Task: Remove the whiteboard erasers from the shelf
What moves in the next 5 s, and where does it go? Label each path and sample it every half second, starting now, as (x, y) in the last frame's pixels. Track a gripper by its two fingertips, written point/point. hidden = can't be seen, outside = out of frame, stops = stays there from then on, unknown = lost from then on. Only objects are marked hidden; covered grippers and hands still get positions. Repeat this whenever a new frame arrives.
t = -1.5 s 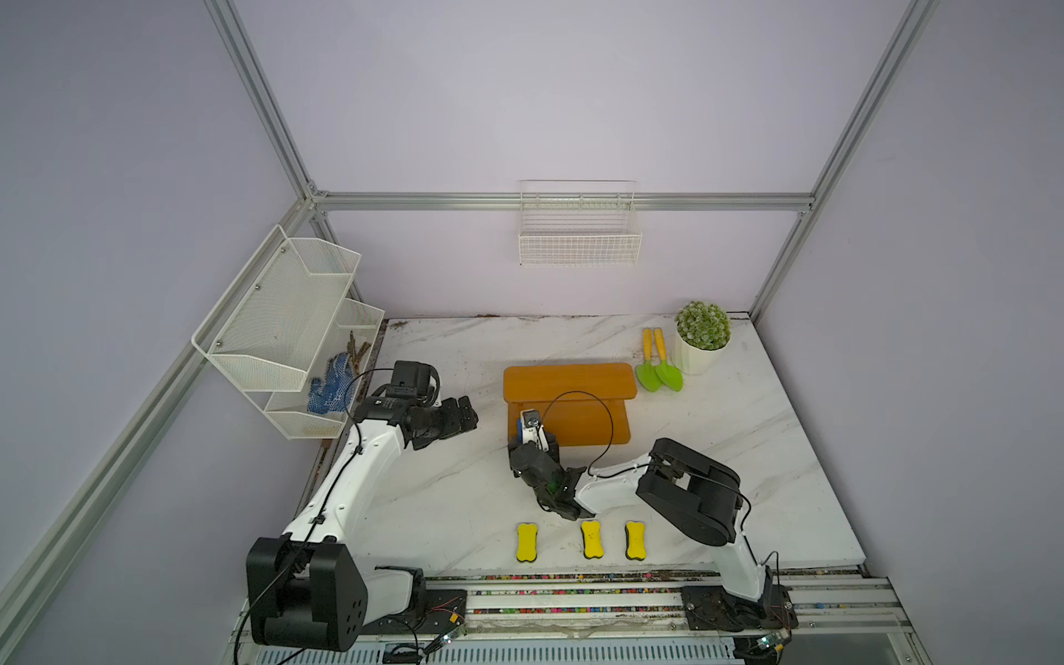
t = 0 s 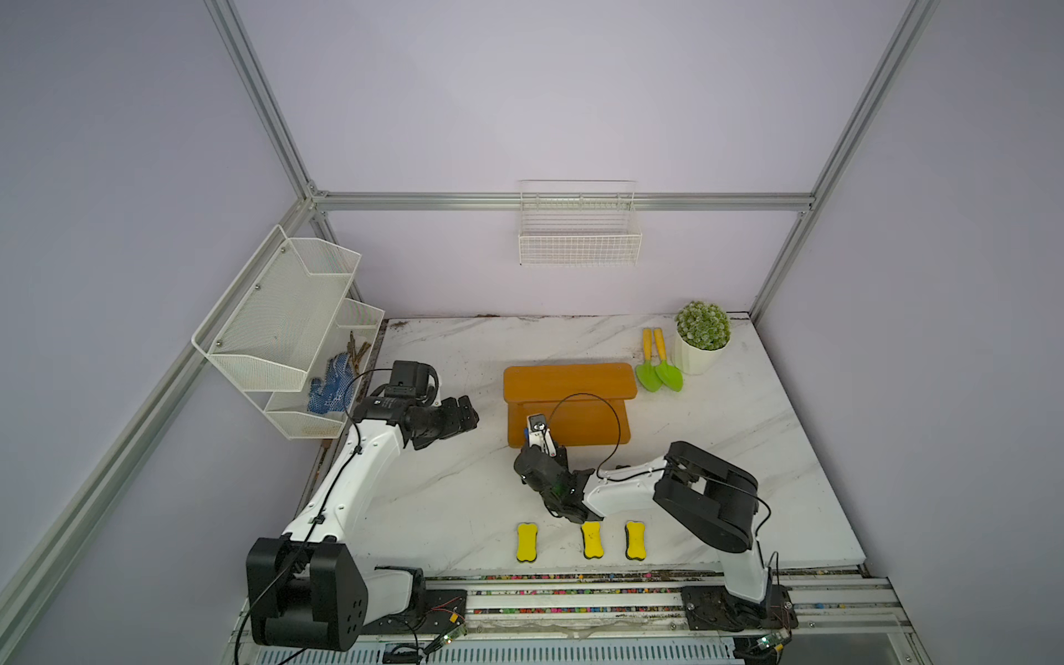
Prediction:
robot's left gripper: (442, 432)/(478, 418) (442, 428)/(478, 414) (443, 432)/(478, 418) (443, 432)/(478, 418) (443, 432)/(478, 418) (443, 431)/(478, 418) (442, 431)/(477, 417) (442, 431)/(477, 417) (442, 431)/(477, 417) (431, 424)/(471, 412) (419, 418)/(460, 406)
robot's right gripper: (524, 444)/(538, 440) (522, 480)/(537, 477) (518, 490)/(536, 486) (509, 493)/(534, 488) (511, 498)/(536, 492) (511, 506)/(540, 499) (511, 508)/(538, 501) (510, 508)/(538, 501) (509, 510)/(536, 502) (516, 487)/(546, 480) (591, 442)/(632, 434)

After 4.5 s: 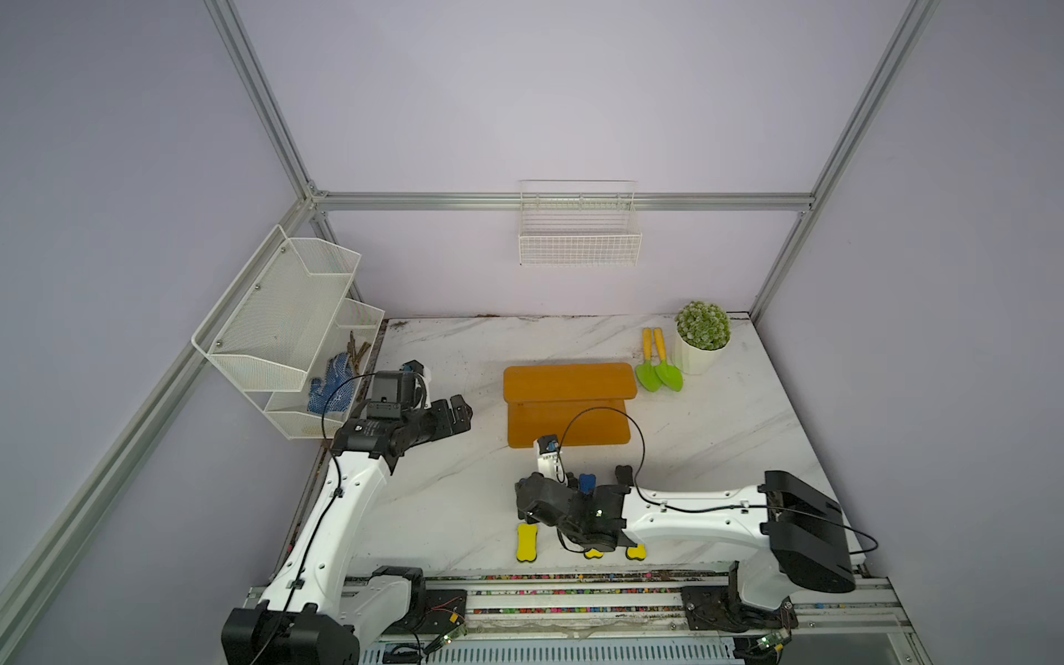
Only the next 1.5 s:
robot's left gripper: (431, 424)/(471, 412) (419, 418)/(460, 406) (406, 418)/(448, 411) (407, 415)/(447, 413)
robot's right gripper: (516, 487)/(546, 480) (591, 442)/(632, 434) (687, 394)/(732, 402) (696, 397)/(738, 407)

